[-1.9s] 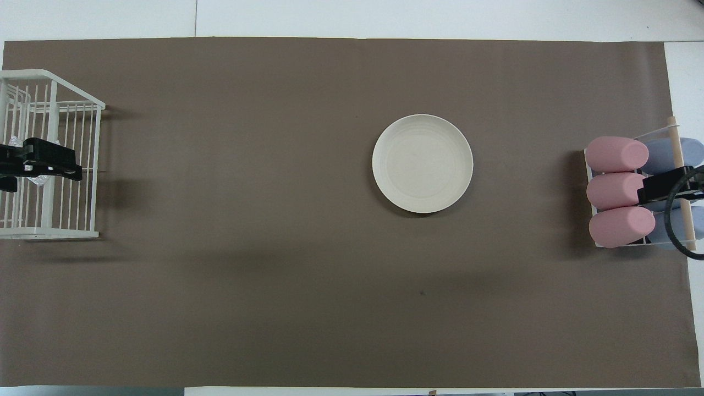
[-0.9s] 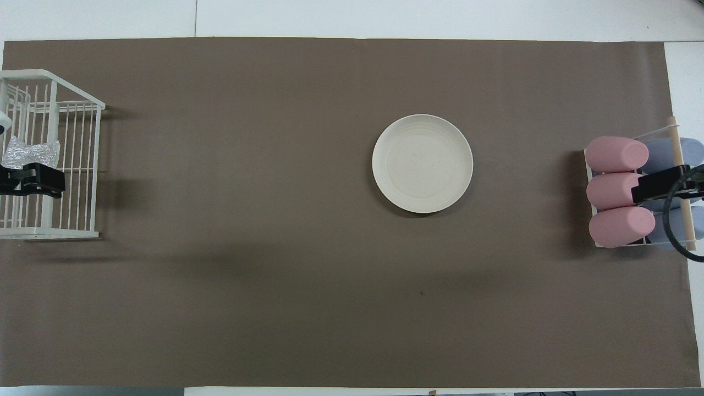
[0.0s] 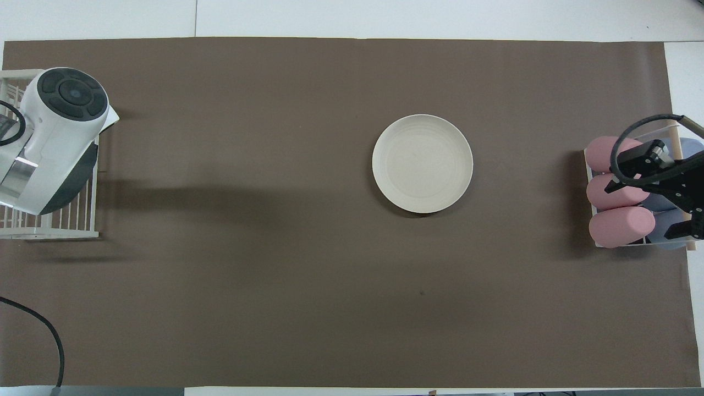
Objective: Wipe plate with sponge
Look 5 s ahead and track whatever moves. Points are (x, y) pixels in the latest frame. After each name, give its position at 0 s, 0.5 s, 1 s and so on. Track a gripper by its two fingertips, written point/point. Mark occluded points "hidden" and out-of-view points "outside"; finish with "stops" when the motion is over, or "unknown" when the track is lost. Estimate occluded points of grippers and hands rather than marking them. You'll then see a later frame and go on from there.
silver mesh sponge: hidden hidden hidden hidden (57, 164) (132, 160) (198, 184) (276, 228) (315, 249) (316, 256) (313, 257)
robot's left gripper: (66, 161)/(5, 153) (57, 159)/(6, 151) (31, 155)/(29, 155) (20, 145)/(17, 145) (69, 150)/(67, 150) (107, 132)/(105, 133) (175, 170)/(175, 172) (254, 216)/(255, 216) (297, 236)/(297, 236) (296, 246)/(296, 246) (293, 244)/(294, 244)
robot's right gripper: (669, 228)/(612, 187) (658, 234)/(609, 184) (637, 232)/(596, 178) (624, 233)/(592, 174) (610, 235)/(578, 176) (525, 243)/(503, 180) (504, 250)/(484, 187) (469, 259)/(452, 196) (389, 269)/(379, 207) (349, 274)/(339, 213) (341, 285)/(330, 227)

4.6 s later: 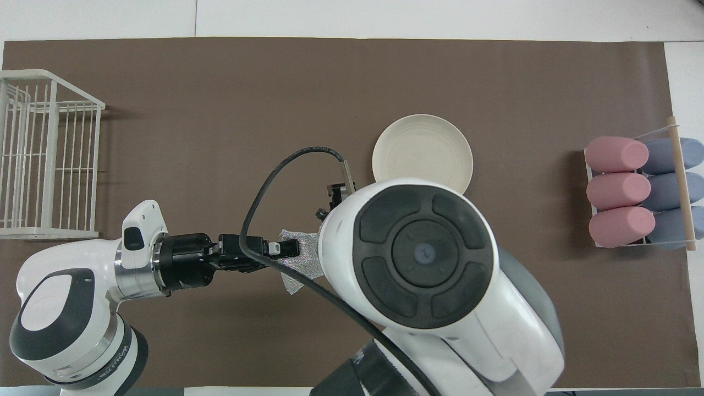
silver mesh sponge: (316, 257) (311, 256) (308, 256) (305, 260) (304, 263) (363, 214) (398, 194) (411, 187) (426, 180) (421, 181) (411, 183)
robot's left gripper: (296, 245)/(296, 246) (293, 244)/(293, 244) (293, 245)/(293, 245) (293, 246)/(293, 247) (288, 246)/(290, 254) (276, 241)/(283, 259) (269, 246)/(269, 262) (246, 249)/(234, 259) (220, 247)/(193, 254) (185, 240)/(148, 245) (176, 232)/(139, 241)
robot's right gripper: (347, 276)/(337, 216) (339, 287)/(328, 230) (326, 279)/(319, 254) (321, 268)/(320, 266) (323, 269)/(323, 268) (378, 213)/(378, 212) (410, 187)/(409, 186) (415, 188)/(414, 187) (448, 171)/(447, 170) (423, 180)/(422, 180) (423, 180)/(422, 179)

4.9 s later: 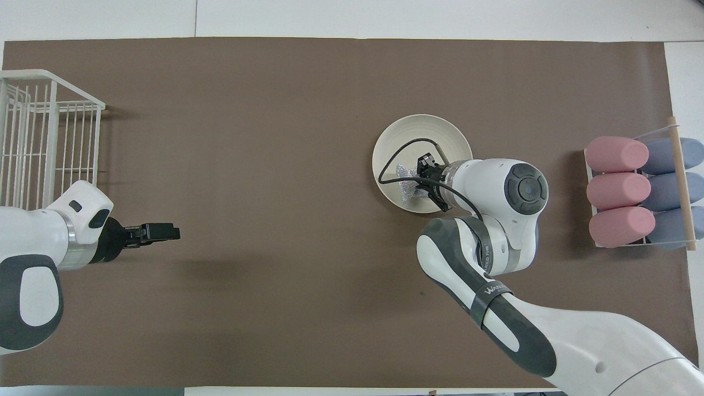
silver mesh sponge: (409, 184) (421, 180) (425, 180) (401, 188) (383, 190) (340, 206) (302, 221) (288, 223) stops
robot's left gripper: (176, 232)/(139, 241) (178, 232)/(140, 241) (178, 232)/(140, 240) (178, 232)/(140, 240) (178, 231)/(140, 240) (201, 221)/(171, 236) (223, 204)/(202, 224) (231, 191)/(221, 208) (272, 207)/(257, 216) (280, 214)/(277, 216) (277, 216)/(277, 216)
robot's right gripper: (421, 181)/(421, 180) (442, 172)/(442, 171) (435, 174)/(434, 174) (412, 184)/(412, 183) (397, 181)/(397, 180) (347, 209)/(347, 208) (316, 222)/(316, 221) (307, 227)/(306, 226) (310, 223)/(310, 222) stops

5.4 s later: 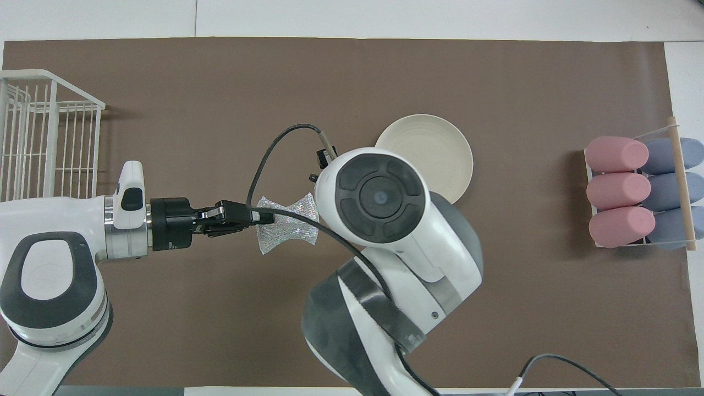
silver mesh sponge: (288, 223) (261, 217) (227, 213) (189, 220) (116, 235) (42, 233) (32, 202) (30, 168) (28, 161) stops
robot's left gripper: (271, 214)/(271, 214) (249, 207)/(248, 207) (224, 200)/(222, 201) (177, 207)/(175, 208) (114, 217)/(112, 217) (56, 209)/(53, 209) (25, 171)/(23, 171) (33, 155)/(31, 155) (34, 152)/(32, 152) (59, 151)/(13, 149) (71, 151)/(14, 152)
robot's right gripper: (346, 207)/(335, 179) (522, 187)/(476, 150) (650, 187)/(586, 172) (686, 191)/(620, 189) (692, 187)/(628, 189) (693, 186)/(628, 190) outside/(642, 189) stops

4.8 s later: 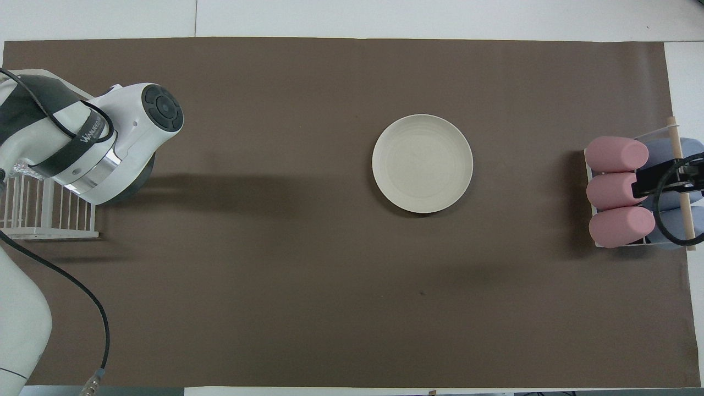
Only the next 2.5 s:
robot's left gripper: (65, 151)/(9, 149) (75, 143)/(16, 150) (78, 137)/(19, 156) (54, 164)/outside (74, 203)/(14, 216) (88, 189)/(29, 199)

